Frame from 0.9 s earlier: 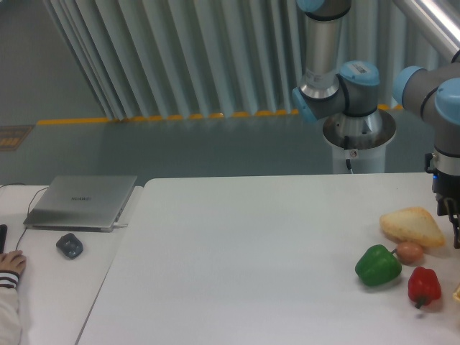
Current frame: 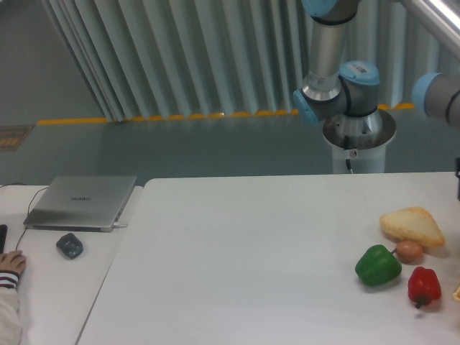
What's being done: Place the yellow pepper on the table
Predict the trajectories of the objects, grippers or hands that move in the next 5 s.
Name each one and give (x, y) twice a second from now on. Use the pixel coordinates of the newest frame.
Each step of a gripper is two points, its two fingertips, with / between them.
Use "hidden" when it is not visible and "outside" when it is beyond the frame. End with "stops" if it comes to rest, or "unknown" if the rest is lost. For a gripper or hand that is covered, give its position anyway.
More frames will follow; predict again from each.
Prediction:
yellow bell pepper: hidden hidden hidden hidden hidden hidden hidden hidden (455, 258) (420, 271) (391, 293)
gripper: outside outside outside outside outside outside outside outside outside/(450, 251) (430, 278)/(409, 270) (399, 301)/(380, 294)

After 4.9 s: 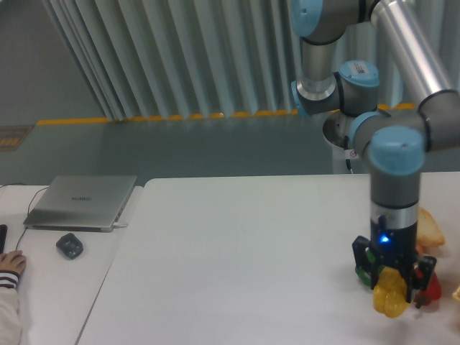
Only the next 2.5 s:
yellow bell pepper: (392, 292) (385, 306) (382, 314) (383, 319) stops
gripper: (399, 299)/(379, 292) (397, 310)/(378, 305) (393, 315)/(369, 309) (399, 314)/(359, 303) (419, 293)/(385, 270) (444, 271)/(416, 241)

